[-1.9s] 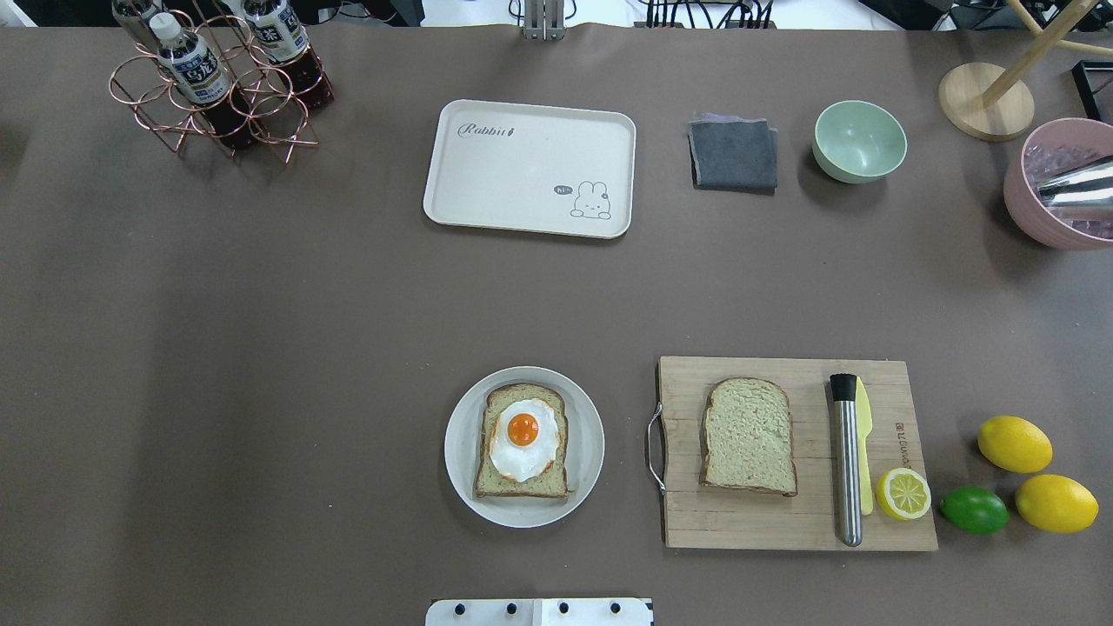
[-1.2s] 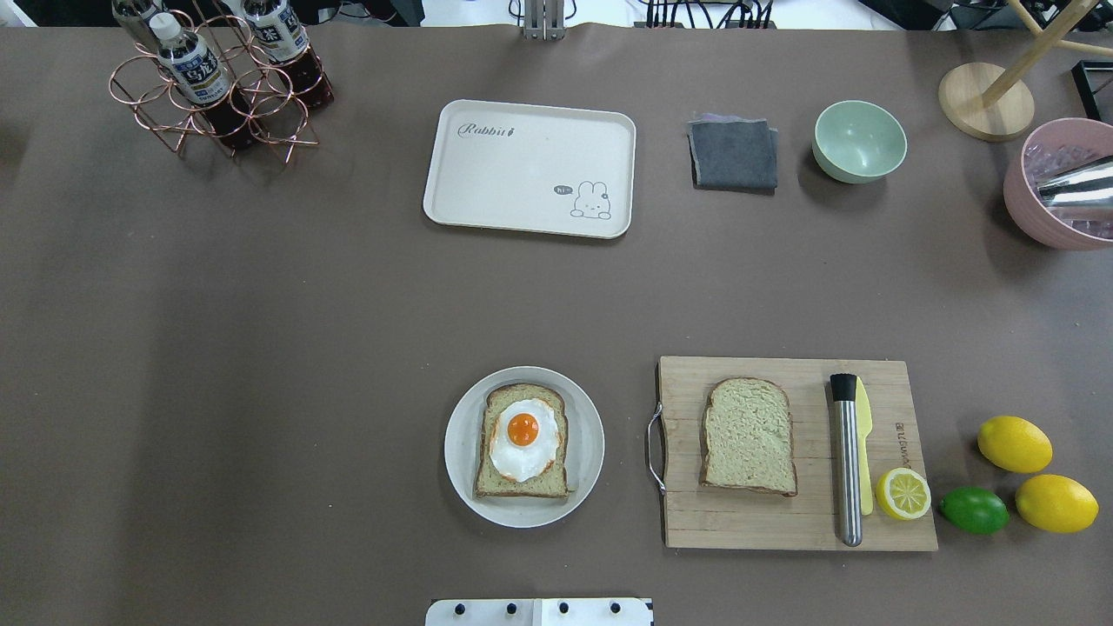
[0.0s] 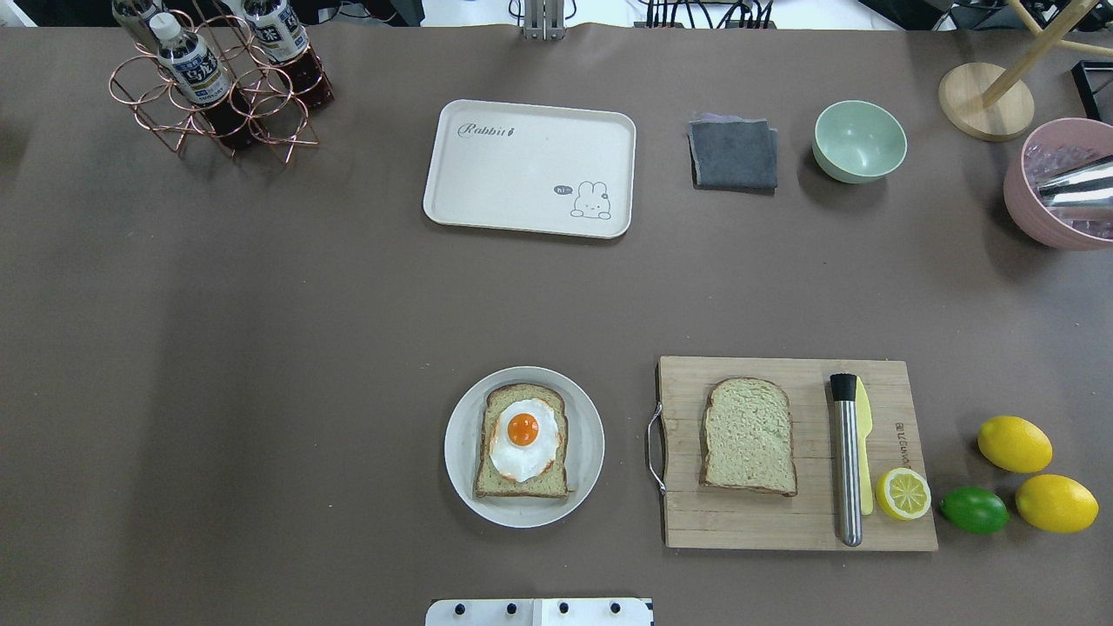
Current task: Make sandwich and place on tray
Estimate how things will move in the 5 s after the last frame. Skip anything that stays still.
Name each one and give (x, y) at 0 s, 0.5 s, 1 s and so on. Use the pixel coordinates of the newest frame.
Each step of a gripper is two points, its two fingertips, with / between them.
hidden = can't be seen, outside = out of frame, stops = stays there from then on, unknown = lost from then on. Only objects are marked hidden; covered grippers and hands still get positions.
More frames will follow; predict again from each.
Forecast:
robot's left gripper: outside outside outside outside outside outside outside (96, 146)/(157, 159) (215, 188)/(271, 198) (283, 220)/(339, 223) (298, 221)/(355, 224)
robot's right gripper: outside outside outside outside outside outside outside outside (1012, 199)/(1071, 196) (871, 245)/(933, 258) (776, 327)/(839, 345)

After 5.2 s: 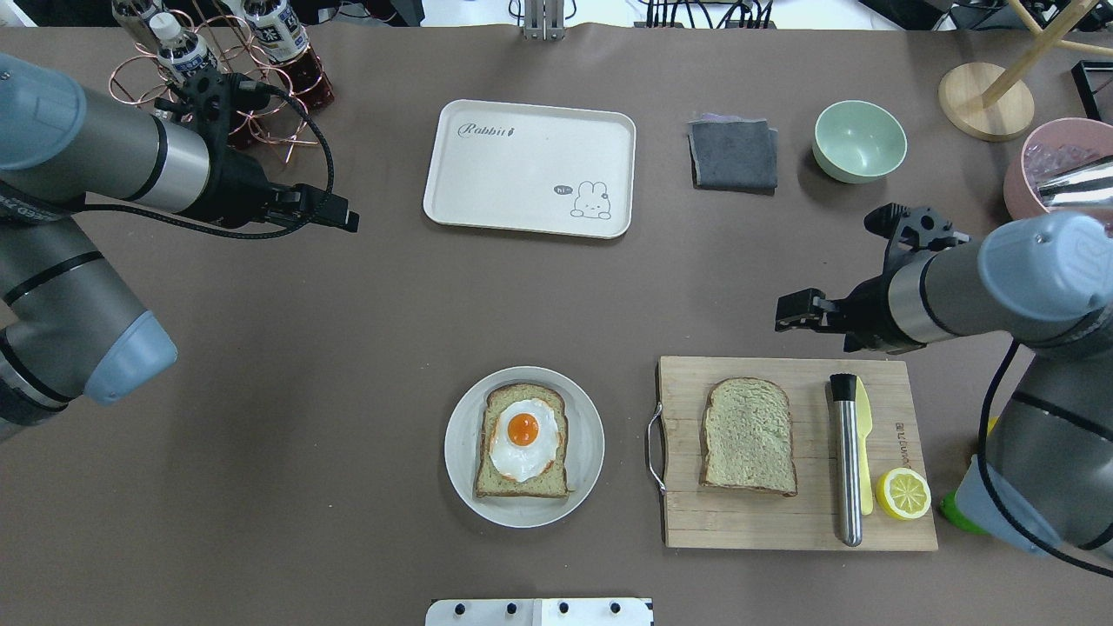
plain bread slice: (748, 436) (748, 436) (748, 436) (748, 436) (748, 436) (748, 436) (748, 436) (747, 430) (747, 414) (729, 392) (677, 371)
robot's right gripper: (748, 364)/(811, 384) (746, 419)/(810, 439) (754, 436)/(812, 453) (764, 445)/(817, 460) (770, 450)/(817, 464) (768, 458)/(808, 469) (766, 463)/(804, 474) (780, 467)/(787, 469) (783, 443)/(786, 444) (764, 404)/(766, 405) (706, 395)/(708, 396)

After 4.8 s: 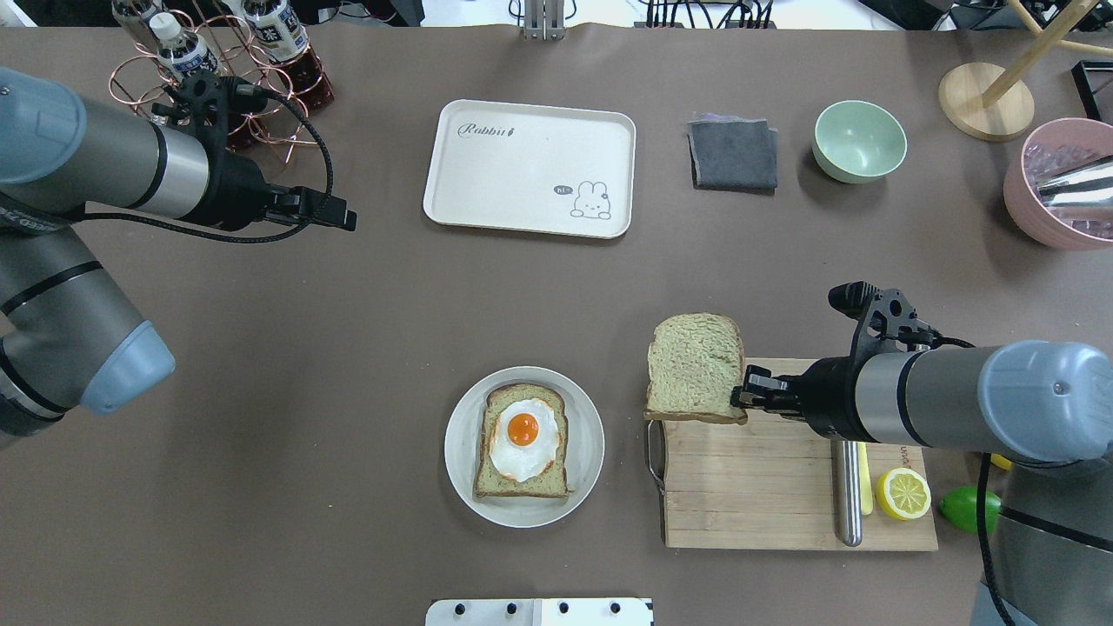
plain bread slice: (696, 369) (649, 374) (584, 407) (553, 425) (525, 440) stops
robot's left gripper: (295, 218)/(353, 223) (293, 220)/(350, 225) (293, 221)/(350, 226) (292, 222)/(349, 227) (291, 222)/(349, 227) (291, 222)/(349, 227) (292, 222)/(350, 227) (295, 220)/(352, 224) (292, 223)/(350, 225) (284, 238)/(341, 239) (284, 274)/(342, 275)
robot's right gripper: (733, 395)/(735, 396) (659, 413)/(661, 413) (581, 464)/(584, 465) (551, 488)/(553, 488) (556, 474)/(558, 474) (561, 465)/(563, 465) (553, 446)/(586, 448) (611, 353)/(679, 361) (810, 242)/(883, 235) (1078, 239)/outside outside

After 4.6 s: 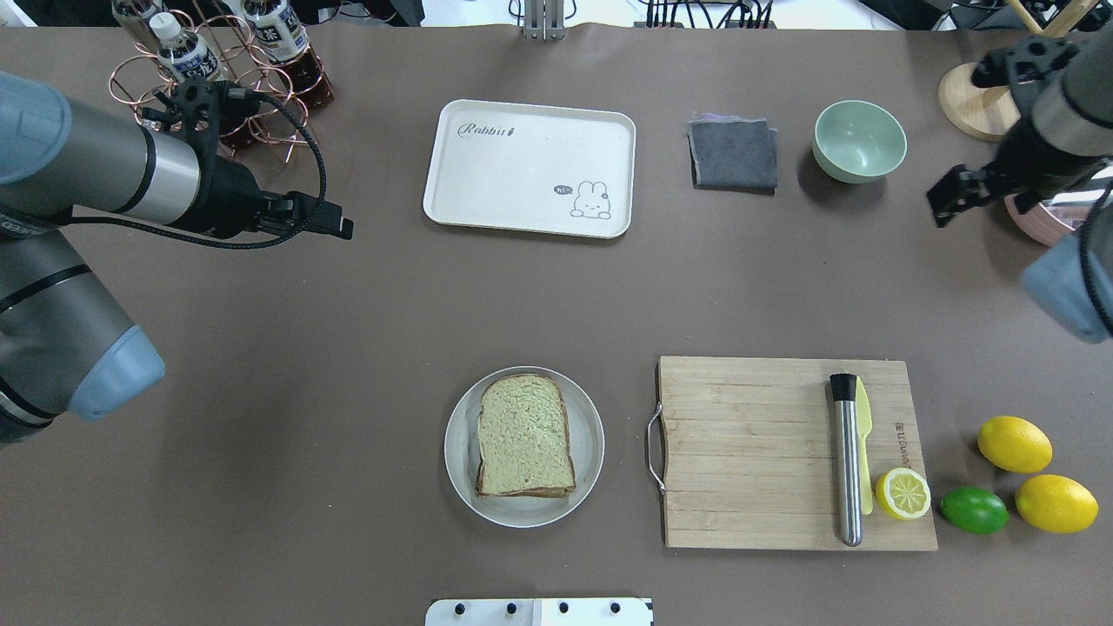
plain bread slice: (525, 435) (525, 435) (525, 435) (525, 435) (525, 435) (525, 435) (525, 435) (527, 439) (533, 430) (532, 376) (527, 285)
round white plate: (523, 447) (523, 447) (523, 447) (523, 447) (523, 447) (523, 447) (523, 447) (525, 450) (530, 441) (528, 388) (521, 298)
brown-crusted bread slice: (523, 443) (523, 443) (523, 443) (523, 443) (523, 443) (523, 443) (523, 443) (524, 446) (528, 438) (526, 385) (519, 296)
robot's left gripper: (280, 245)/(337, 246) (294, 292)/(352, 291) (372, 383)/(431, 381) (425, 427)/(463, 425) (437, 451)/(465, 450) (440, 454)/(464, 454) (450, 453)/(463, 453) (456, 449)/(458, 449) (460, 430)/(462, 430) (450, 362)/(452, 361) (456, 261)/(458, 261)

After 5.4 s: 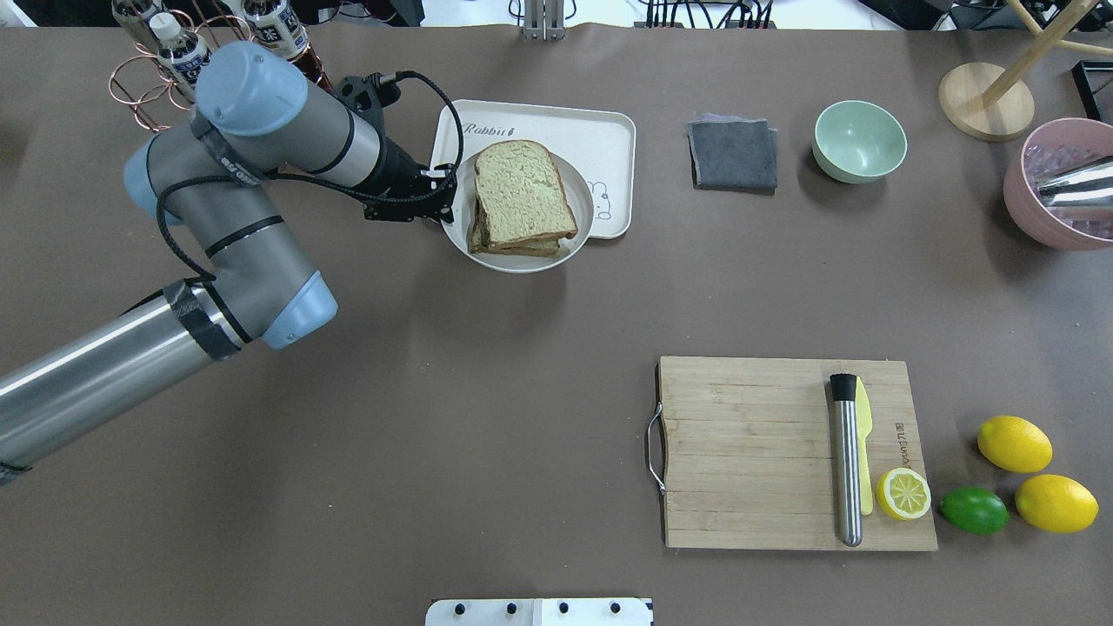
plain bread slice: (523, 195) (522, 129) (541, 119) (554, 139) stops
round white plate: (517, 209) (515, 147) (531, 137) (542, 156) stops
brown-crusted bread slice: (515, 207) (513, 143) (530, 132) (542, 151) stops
robot's left gripper: (437, 191)/(440, 190) (452, 150)/(454, 149) (470, 146)/(472, 145) (477, 160)/(485, 157) (420, 152)/(472, 139) (313, 151)/(370, 141) (109, 177)/(167, 184) outside outside outside outside

